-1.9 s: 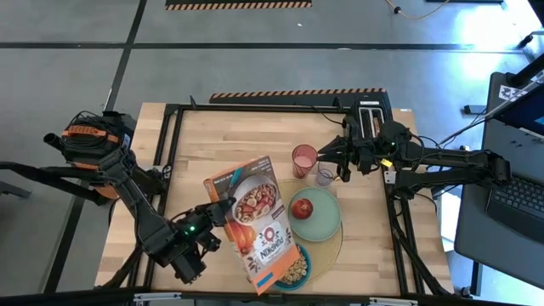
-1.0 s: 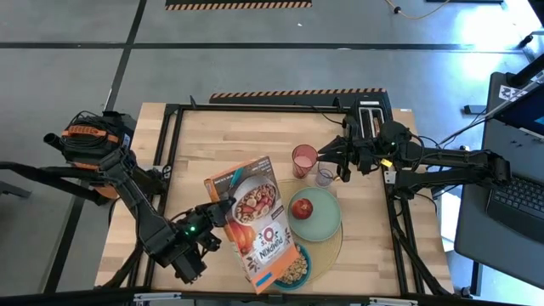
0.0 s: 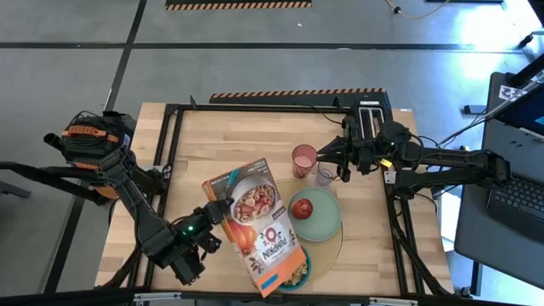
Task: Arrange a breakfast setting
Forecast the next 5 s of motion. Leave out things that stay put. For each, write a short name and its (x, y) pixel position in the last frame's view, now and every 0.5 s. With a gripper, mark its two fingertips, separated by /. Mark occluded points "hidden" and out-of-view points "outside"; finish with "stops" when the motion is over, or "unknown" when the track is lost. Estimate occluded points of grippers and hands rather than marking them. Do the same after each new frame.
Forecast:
orange and white cereal box: (254, 225) (252, 229) (252, 224) (244, 204) (236, 178) (218, 156) (219, 141) (250, 139) (270, 129) (272, 108) (277, 98)
robot's left gripper: (232, 200)/(225, 204) (231, 202)/(223, 207) (226, 197)/(220, 207) (213, 183)/(211, 195) (203, 171)/(207, 184) (198, 157)/(207, 170) (200, 157)/(209, 168) (228, 172)/(235, 184) (246, 132)/(252, 145) (249, 117)/(252, 128) (258, 113)/(257, 122)

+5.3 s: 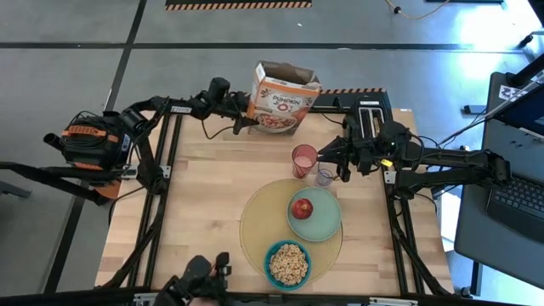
robot's left gripper: (259, 114)/(259, 123) (255, 119)/(255, 129) (254, 121)/(255, 132) (242, 126)/(245, 140) (233, 137)/(236, 150) (246, 163)/(243, 174) (262, 185)/(255, 197) (265, 176)/(264, 187) (266, 169)/(266, 179) (271, 159)/(269, 171) (258, 155)/(256, 167)
robot's right gripper: (318, 158)/(318, 154) (317, 158)/(317, 155) (317, 159)/(317, 155) (317, 159)/(317, 155) (317, 159)/(317, 156) (316, 160)/(316, 157) (316, 160)/(316, 157) (316, 160)/(317, 157) (325, 145)/(326, 141) (361, 129)/(363, 125) (376, 125)/(378, 122)

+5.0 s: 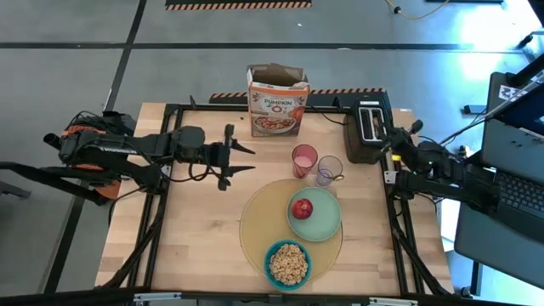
slice of brown toast: hidden hidden hidden hidden hidden hidden (376, 122) (380, 114) (365, 128) (334, 154) (328, 195)
robot's right gripper: (376, 125)/(378, 122) (383, 117)/(386, 116) (384, 118)/(392, 116) (382, 124)/(388, 122) (371, 126)/(377, 125) (372, 124)/(378, 123) (376, 121)/(377, 121) (388, 103)/(388, 103) (366, 131)/(367, 131) (337, 147)/(337, 147) (335, 200)/(335, 200)

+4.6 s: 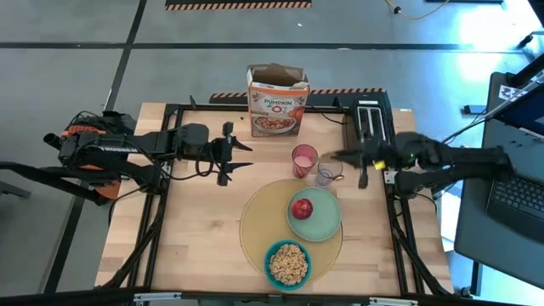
slice of brown toast: (328, 158) (328, 205) (333, 218) (329, 219) (325, 221) (323, 223) (321, 223) (318, 221) stops
robot's right gripper: (332, 156)/(332, 156) (337, 202)/(337, 202) (340, 212)/(340, 212) (334, 212)/(334, 212) (329, 214)/(329, 213) (327, 217)/(329, 214) (327, 218)/(329, 212) (326, 218)/(328, 209) (317, 223)/(318, 205) (305, 221)/(308, 201) (300, 220)/(303, 197)

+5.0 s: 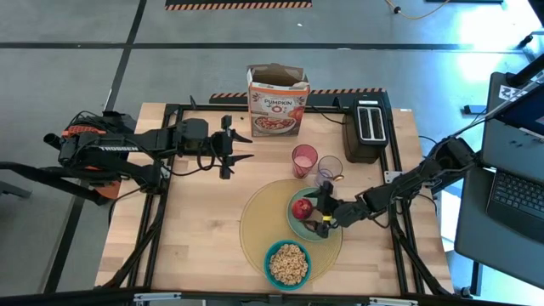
red apple: (302, 208) (301, 211) (298, 214) (284, 209) (269, 184) (256, 191) (281, 193) (303, 201) (310, 205) stops
robot's right gripper: (300, 220)/(303, 197) (297, 223)/(299, 202) (294, 223)/(295, 204) (281, 218)/(280, 198) (266, 196)/(265, 176) (254, 200)/(250, 181) (275, 200)/(270, 181) (307, 211)/(307, 191) (307, 211)/(310, 194) (302, 213)/(306, 196) (300, 211)/(305, 194)

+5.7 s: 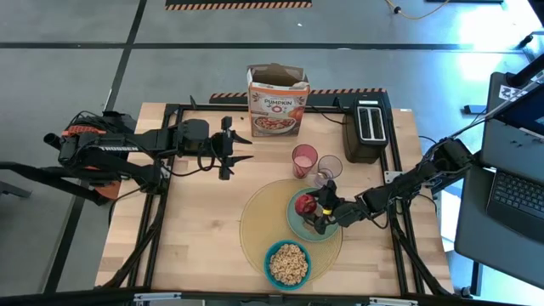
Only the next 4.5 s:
robot's right gripper: (300, 213)/(305, 195) (295, 221)/(301, 201) (294, 221)/(299, 200) (295, 217)/(299, 194) (304, 204)/(307, 179) (318, 184)/(326, 164) (319, 180)/(324, 168) (319, 178)/(321, 171) (321, 172)/(321, 171) (322, 168)/(322, 168)

